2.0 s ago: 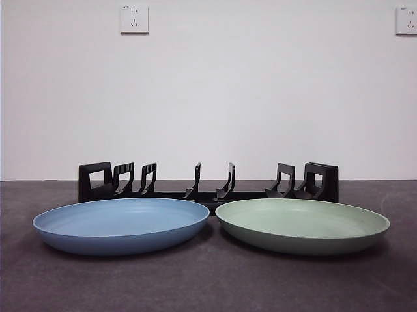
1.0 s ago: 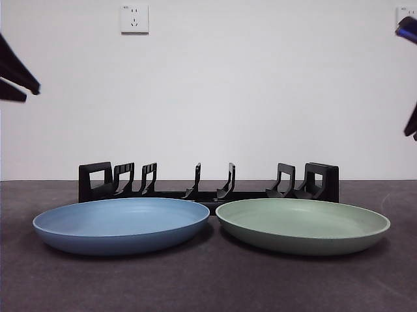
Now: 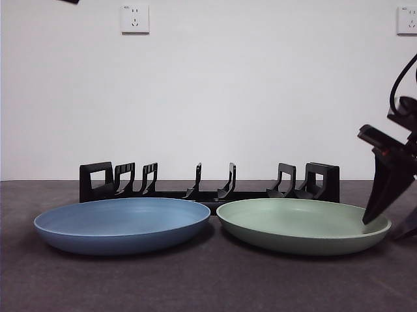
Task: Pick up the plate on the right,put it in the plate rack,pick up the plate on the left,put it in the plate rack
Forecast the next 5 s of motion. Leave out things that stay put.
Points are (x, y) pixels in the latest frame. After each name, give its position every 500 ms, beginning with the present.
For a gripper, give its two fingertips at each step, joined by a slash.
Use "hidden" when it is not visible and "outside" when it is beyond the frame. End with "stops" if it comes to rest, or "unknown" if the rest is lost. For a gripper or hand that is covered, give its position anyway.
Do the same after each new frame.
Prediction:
green plate: (303, 226) (308, 223) (304, 204) (272, 168) (234, 132) (224, 109) (219, 120) (206, 120) (190, 76) (156, 66) (137, 116)
left gripper: (104, 0)/(77, 2) (137, 50)/(118, 57) (189, 94)/(179, 108) (216, 93)/(205, 122) (204, 97)/(192, 135) (201, 95)/(194, 136) (203, 112)/(199, 129) (201, 104)/(200, 118) (201, 51)/(205, 57) (158, 23)/(164, 24) (135, 72)/(142, 72)
right gripper: (365, 223)/(394, 239) (376, 229)/(384, 232) (373, 205)/(382, 209) (347, 168)/(357, 175) (315, 142)/(323, 153) (307, 123)/(312, 136) (303, 114)/(313, 130) (300, 68)/(320, 89) (323, 0)/(343, 21) outside outside

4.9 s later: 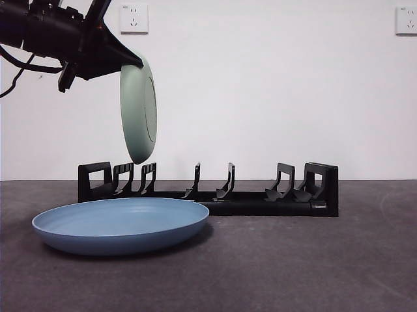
green plate: (138, 108) (134, 135) (137, 140) (139, 146) stops
blue plate: (122, 226) (122, 226) (122, 226) (122, 226) (122, 226) (122, 226) (122, 226) (126, 217) (158, 145) (183, 107) (175, 109)
left gripper: (136, 65)/(142, 65) (134, 91)/(141, 91) (131, 107)/(144, 98) (129, 119)/(153, 100) (118, 43)/(147, 24) outside outside (100, 0)/(87, 8) (140, 91)/(104, 124) (151, 99)/(135, 136) (155, 101)/(150, 119)
right gripper: outside outside outside (361, 0)/(382, 11) (276, 34)/(323, 79) (211, 168)/(254, 202) (198, 210)/(223, 228) (209, 229)/(219, 233) (242, 161)/(250, 166) (269, 117)/(278, 123) (267, 64)/(280, 76)

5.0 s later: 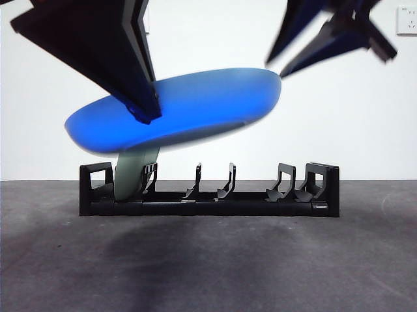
blue plate: (173, 111) (216, 63) (235, 45) (221, 73) (221, 100) (217, 131) (219, 147) (227, 153) stops
left gripper: (155, 101)/(150, 119) outside outside (222, 27)/(229, 26) (225, 55)/(231, 55) (225, 92)/(231, 91) (224, 108)/(233, 105) (228, 105)/(245, 93) (220, 17)/(239, 15) outside outside

